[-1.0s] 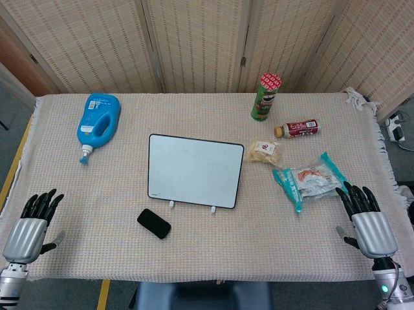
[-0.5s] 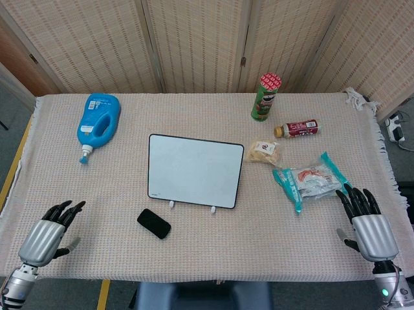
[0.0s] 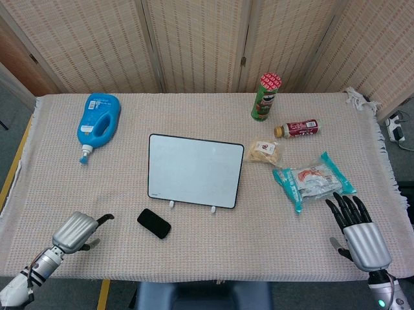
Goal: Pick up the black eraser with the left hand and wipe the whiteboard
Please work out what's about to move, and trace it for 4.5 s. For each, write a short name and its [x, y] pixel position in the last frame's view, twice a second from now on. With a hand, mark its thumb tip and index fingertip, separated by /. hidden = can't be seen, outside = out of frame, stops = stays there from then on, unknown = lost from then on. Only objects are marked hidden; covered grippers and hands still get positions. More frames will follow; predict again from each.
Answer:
black eraser: [154, 223] [154, 223] [154, 223] [154, 223] [153, 224] [154, 209] [169, 192] [185, 185] [189, 183] [190, 182]
left robot hand: [99, 240]/[114, 218] [120, 236]/[137, 213] [137, 236]/[155, 215] [145, 235]/[162, 216] [147, 234]/[162, 215] [151, 219]/[161, 199] [167, 204]/[175, 184] [184, 198]/[191, 178] [189, 196]/[196, 176] [192, 197]/[201, 171]
right robot hand: [331, 238]/[327, 200] [332, 238]/[327, 199] [333, 238]/[328, 199] [334, 238]/[329, 200] [335, 239]/[331, 200] [335, 239]/[330, 200] [338, 239]/[336, 200] [344, 241]/[345, 201] [347, 243]/[350, 202] [349, 243]/[352, 203]

